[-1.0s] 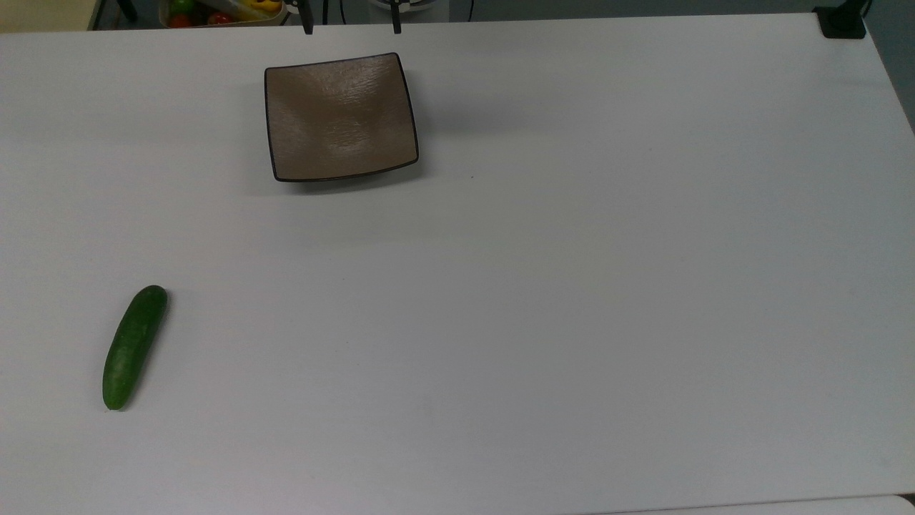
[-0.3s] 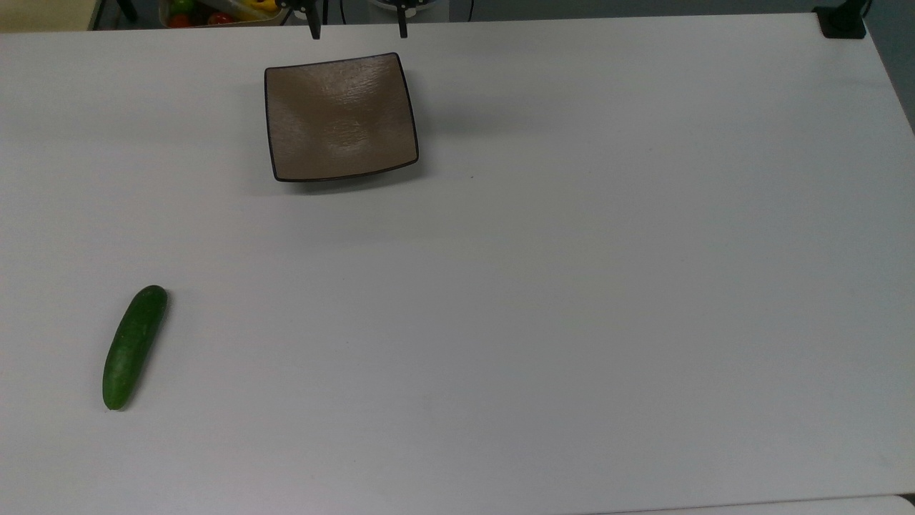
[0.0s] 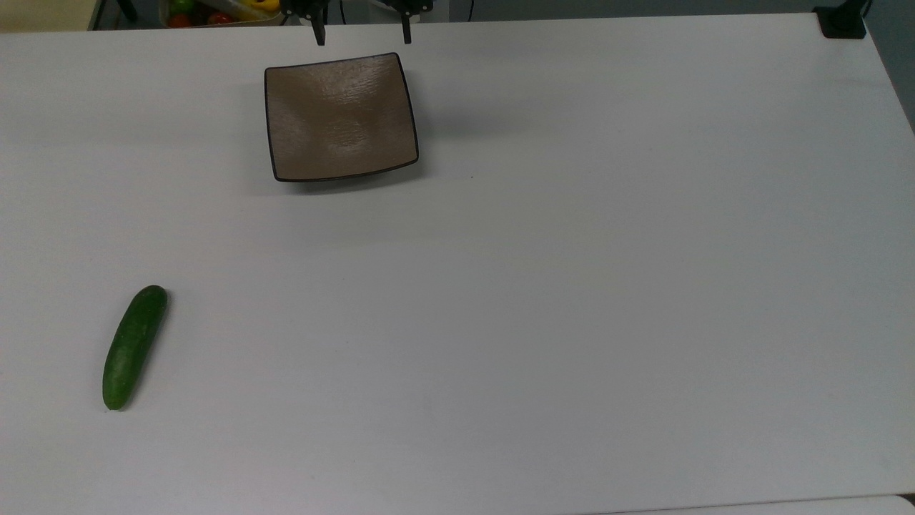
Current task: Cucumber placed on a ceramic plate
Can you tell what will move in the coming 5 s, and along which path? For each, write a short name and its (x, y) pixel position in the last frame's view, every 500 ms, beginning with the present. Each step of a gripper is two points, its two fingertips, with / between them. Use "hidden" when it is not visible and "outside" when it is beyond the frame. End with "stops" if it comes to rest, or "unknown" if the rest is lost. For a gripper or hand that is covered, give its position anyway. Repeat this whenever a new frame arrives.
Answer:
green cucumber: (133, 346) (133, 346) (133, 346) (133, 346) (133, 346) (133, 346) (133, 346) (128, 345) (120, 328) (124, 276) (214, 169)
gripper: (324, 40)/(402, 38) (281, 68)/(358, 62) (194, 131)/(274, 135) (95, 207)/(174, 224) (72, 275)/(145, 296) (84, 314)/(150, 336) (99, 325)/(159, 344) (117, 336)/(146, 345) (111, 335)/(142, 345) (106, 267)/(141, 276) (205, 142)/(242, 145)

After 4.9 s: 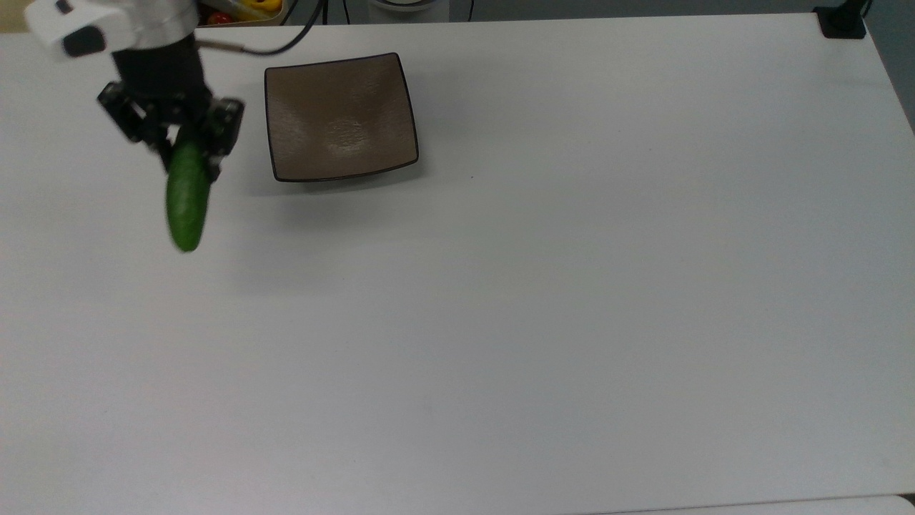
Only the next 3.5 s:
green cucumber: (189, 189) (280, 117) (317, 97) (339, 105) (333, 108) stops
gripper: (173, 173)/(210, 178) (266, 98)/(300, 98) (302, 80)/(333, 79) (326, 93)/(354, 91) (325, 92)/(355, 90) (308, 84)/(362, 81) (307, 26)/(381, 22) outside

